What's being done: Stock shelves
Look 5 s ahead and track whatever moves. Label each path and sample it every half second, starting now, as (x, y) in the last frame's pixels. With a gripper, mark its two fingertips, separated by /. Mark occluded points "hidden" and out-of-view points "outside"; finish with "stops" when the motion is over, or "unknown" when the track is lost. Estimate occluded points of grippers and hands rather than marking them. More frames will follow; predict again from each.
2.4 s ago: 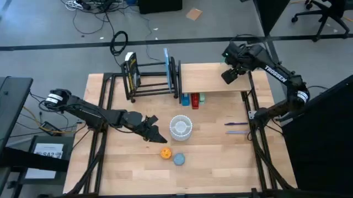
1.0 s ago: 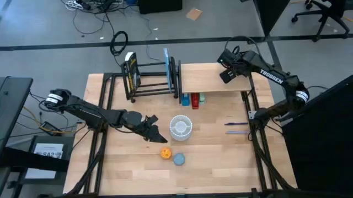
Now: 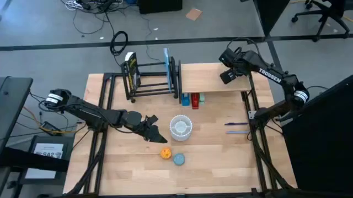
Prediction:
green leafy plant: hidden hidden (223, 62) (216, 92) (213, 131) (215, 157) stops
left gripper: (167, 142)/(167, 141) (167, 142)/(167, 141) (167, 142)/(167, 141) (167, 142)/(167, 141) (166, 144)/(167, 142) (165, 151)/(166, 148) (166, 153)/(168, 149) (167, 144)/(169, 141) (168, 140)/(169, 139) (167, 146)/(167, 144) (166, 148)/(167, 147)
right gripper: (223, 64)/(228, 59) (223, 64)/(228, 59) (224, 64)/(228, 59) (221, 97)/(223, 91) (223, 135)/(221, 129) (226, 158)/(222, 151) (221, 158)/(215, 148) (220, 150)/(215, 141) (215, 139)/(212, 131) (204, 122)/(206, 118) (198, 112)/(205, 108)

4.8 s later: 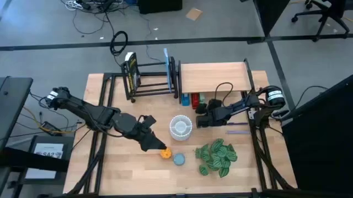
left gripper: (166, 149)/(167, 147) (167, 146)/(168, 145) (168, 145)/(168, 143) (168, 145)/(168, 143) (168, 145)/(169, 143) (168, 144)/(169, 143) (168, 144)/(169, 142) (169, 143)/(169, 142) (170, 143)/(170, 141) (173, 145)/(173, 144) (175, 147)/(175, 145)
right gripper: (197, 113)/(203, 109) (200, 110)/(207, 107) (201, 104)/(209, 103) (200, 101)/(208, 101) (198, 100)/(207, 100) (199, 97)/(207, 97) (200, 96)/(207, 97) (200, 103)/(208, 103) (200, 109)/(208, 108) (199, 102)/(208, 102) (199, 98)/(208, 98)

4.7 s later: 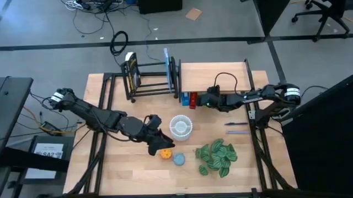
mint green stapler: hidden hidden hidden hidden (204, 96) (205, 97) hidden hidden (237, 152) (237, 153) (235, 155)
left gripper: (174, 147)/(175, 145) (175, 146)/(175, 145) (175, 146)/(175, 145) (174, 146)/(175, 145) (174, 146)/(175, 145) (174, 146)/(175, 145) (176, 141)/(177, 139) (178, 136)/(179, 133) (180, 119)/(181, 116) (181, 112)/(181, 110) (181, 117)/(182, 115)
right gripper: (199, 98)/(208, 98) (199, 97)/(208, 98) (200, 97)/(207, 98) (200, 96)/(207, 97) (201, 97)/(207, 98) (201, 99)/(207, 100) (219, 114)/(223, 113) (236, 130)/(240, 126) (237, 147)/(242, 147) (234, 151)/(242, 153) (234, 141)/(242, 142)

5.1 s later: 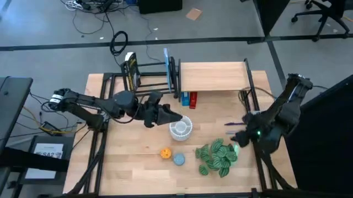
red stapler: (194, 98) (194, 98) (194, 98) (194, 98) (196, 97) (197, 97) (198, 98) (200, 105) (211, 127) (222, 145) (226, 147)
left gripper: (181, 119)/(183, 117) (176, 132)/(177, 130) (170, 145)/(172, 143) (169, 150)/(170, 148) (169, 149)/(171, 147) (170, 148)/(171, 147) (171, 148)/(172, 146) stops
right gripper: (234, 139)/(242, 139) (215, 123)/(223, 123) (197, 107)/(205, 107) (190, 100)/(199, 100) (192, 99)/(200, 98) (194, 98)/(201, 96) (195, 99)/(202, 97) (197, 107)/(204, 104) (209, 129)/(213, 125) (220, 146)/(221, 139) (212, 136)/(214, 129)

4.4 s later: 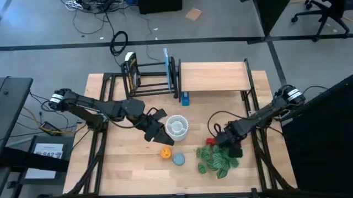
mint green stapler: (234, 158) (236, 160) (238, 162) stops
red stapler: (221, 144) (225, 146) (230, 148) (232, 150) stops
white ribbed pot: (177, 128) (177, 128) (177, 128) (177, 128) (177, 128) (176, 128) (176, 128) (176, 128) (175, 132) (173, 135) (173, 136)
left gripper: (173, 145)/(174, 143) (172, 147)/(173, 144) (171, 148)/(173, 146) (169, 152)/(171, 150) stops
right gripper: (221, 147)/(223, 141) (213, 138)/(216, 131) (205, 129)/(209, 121) (194, 115)/(200, 109) (183, 105)/(192, 103) (181, 101)/(190, 101) stops

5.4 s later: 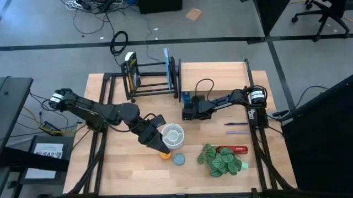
blue stapler: (186, 96) (186, 96) (186, 96) (187, 94) (188, 92) (188, 92) (188, 92) (188, 92) (188, 92) (188, 92) (198, 109)
right gripper: (184, 102)/(192, 101) (183, 106)/(192, 104) (183, 103)/(192, 101) (183, 98)/(192, 97) (184, 97)/(193, 97) (189, 109)/(197, 108) (189, 111)/(197, 108) (187, 105)/(196, 102) (185, 97)/(193, 96) (185, 95)/(192, 95) (197, 114)/(203, 111)

